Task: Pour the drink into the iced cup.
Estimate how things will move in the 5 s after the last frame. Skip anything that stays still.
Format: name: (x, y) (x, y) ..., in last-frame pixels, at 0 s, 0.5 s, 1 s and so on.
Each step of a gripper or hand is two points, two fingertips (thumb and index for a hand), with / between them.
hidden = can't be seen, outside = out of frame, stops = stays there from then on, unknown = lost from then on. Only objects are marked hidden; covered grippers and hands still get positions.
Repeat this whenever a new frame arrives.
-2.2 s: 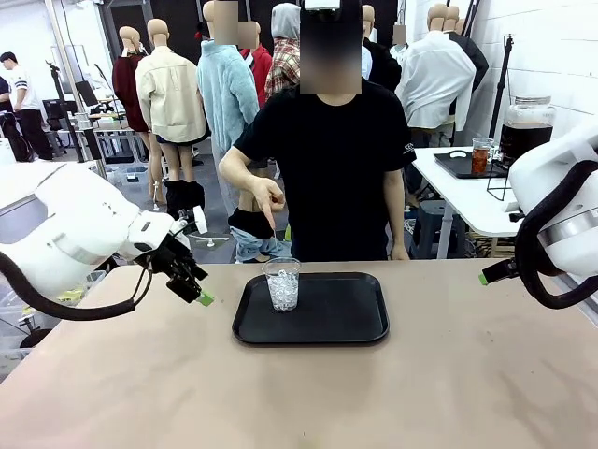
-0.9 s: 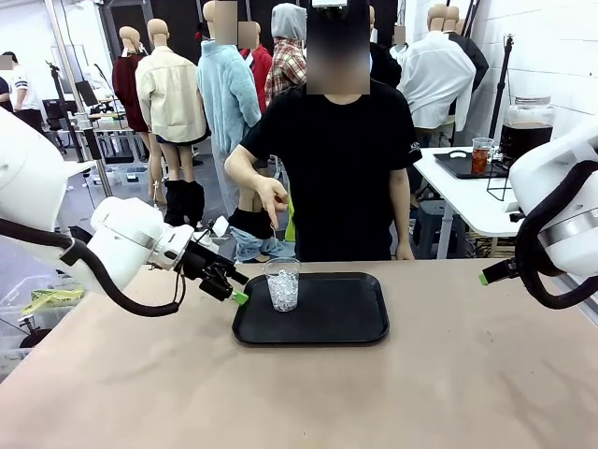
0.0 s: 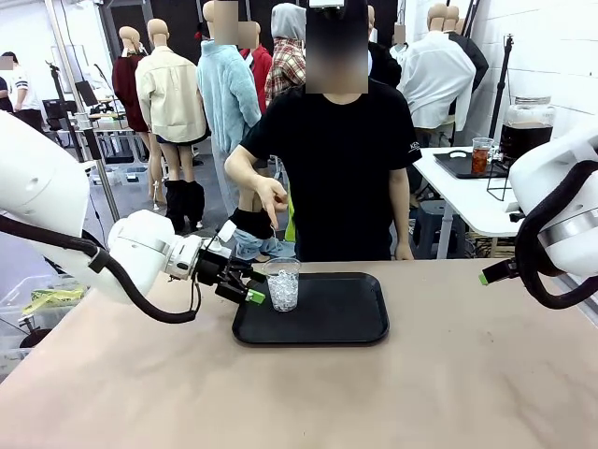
clear plastic cup with ice: (282, 284) (282, 284) (283, 284) (284, 284) (284, 284) (284, 285) (285, 286) (285, 286) (282, 284) (280, 283) (278, 272)
hand on the left: (285, 204)/(277, 229) (285, 205)/(277, 230) (285, 204)/(277, 230) (286, 204)/(278, 230) (288, 203)/(279, 230) (288, 203)/(279, 230) (288, 203)/(280, 230) (288, 203)/(280, 230) (291, 210)/(290, 225) (292, 233)/(292, 239) (288, 258)/(284, 266)
robot's left gripper: (265, 300)/(268, 281) (271, 295)/(273, 277) (278, 294)/(280, 278) (283, 294)/(288, 277) (285, 298)/(291, 281) (287, 300)/(294, 283) (288, 300)/(295, 286) (290, 298)/(295, 287) (287, 295)/(292, 284) (285, 296)/(290, 285) (283, 283)/(288, 272)

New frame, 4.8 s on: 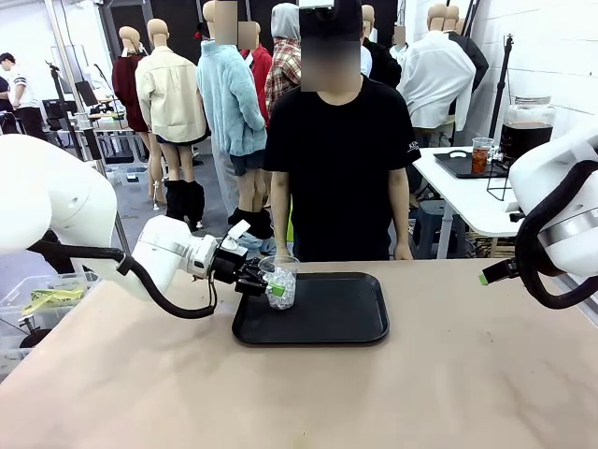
clear plastic cup with ice: (280, 283) (274, 257) (275, 235) (278, 216) (279, 218) (279, 218) (283, 213) (286, 199) (278, 191) stops
hand on the left: (289, 259)/(284, 267) (288, 256)/(283, 266) (291, 245)/(282, 259) (301, 220)/(283, 246) (300, 223)/(282, 247) (297, 222)/(284, 243) (301, 215)/(289, 235) (302, 201)/(287, 214) (294, 192)/(276, 202) (288, 193)/(271, 203) (292, 195)/(277, 206)
robot's left gripper: (285, 293)/(290, 282) (280, 269)/(284, 258) (282, 249)/(285, 236) (287, 228)/(287, 217) (287, 230)/(288, 219) (287, 230)/(288, 218) (285, 229)/(285, 215) (275, 221)/(269, 207) (244, 253)/(237, 237) (149, 295)/(133, 282) (145, 295)/(121, 287)

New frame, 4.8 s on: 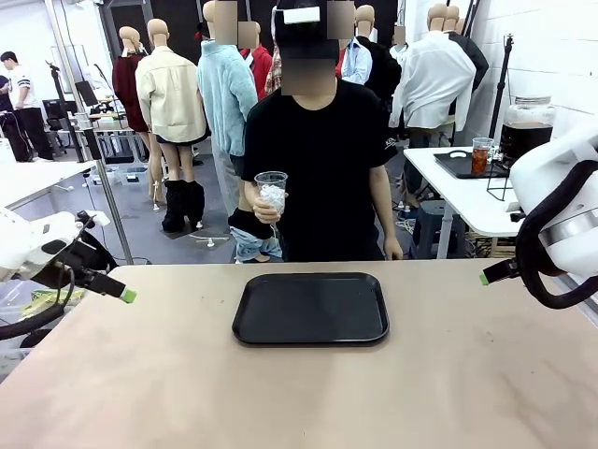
clear plastic cup with ice: (272, 194) (285, 194) (348, 182) (404, 167) (446, 169) (460, 175) (467, 181) (475, 181) (482, 181) stops
hand on the left: (287, 195)/(270, 206) (300, 195)/(288, 207) (349, 187)/(354, 192) (406, 168)/(417, 174) (448, 168)/(460, 171) (461, 172)/(472, 178) (467, 173)/(478, 181) (481, 156)/(490, 163) (493, 143)/(500, 147) (497, 141)/(503, 146) (498, 141)/(505, 146)
hand on the right: (388, 255)/(394, 262) (389, 253)/(395, 259) (386, 236)/(392, 243) (383, 224)/(387, 232) outside outside (461, 172)/(468, 168) (467, 174)/(479, 170) (472, 175)/(487, 172) stops
robot's left gripper: (135, 299)/(112, 290) (156, 297)/(132, 287) stops

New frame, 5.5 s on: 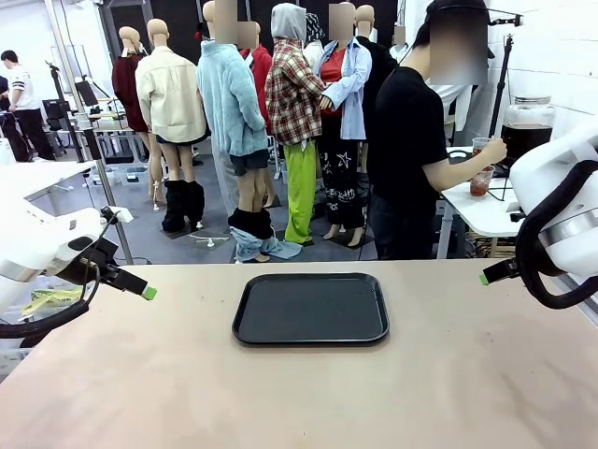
clear plastic cup with ice: (480, 181) (480, 181) (480, 181) (480, 181) (480, 181) (474, 178) (457, 166) (452, 152) (460, 149) (467, 153) (468, 153)
hand on the left: (498, 141)/(505, 146) (498, 141)/(505, 146) (498, 141)/(505, 146) (497, 141)/(504, 146) (494, 143)/(501, 148) (485, 153)/(489, 159) (452, 194)/(450, 203) (427, 242)/(422, 249) (421, 241)/(417, 247) (421, 239)/(416, 245) (426, 236)/(421, 243)
hand on the right: (471, 175)/(486, 172) (471, 175)/(486, 172) (471, 175)/(486, 172) (471, 175)/(486, 172) (470, 175)/(485, 172) (466, 173)/(479, 168) (454, 163)/(464, 155) (453, 150)/(458, 142) (461, 148)/(464, 139) (463, 152)/(467, 143) outside

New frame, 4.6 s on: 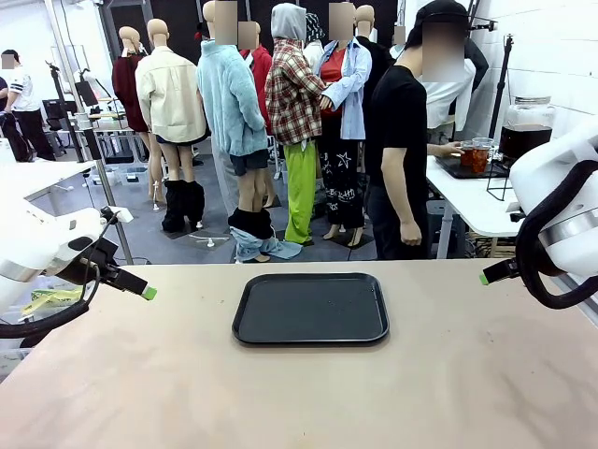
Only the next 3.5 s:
hand on the left: (420, 239)/(416, 244) (427, 236)/(422, 242) (379, 239)/(376, 245) (335, 242)/(331, 248) (291, 246)/(287, 252) (286, 254)/(283, 260) (274, 260)/(270, 267) (264, 262)/(260, 271)
hand on the right: (463, 152)/(467, 144) outside (413, 204)/(416, 210) (399, 217)/(402, 224) (384, 230)/(388, 237) (383, 257)/(390, 265) (378, 259)/(384, 268) (378, 259)/(385, 268)

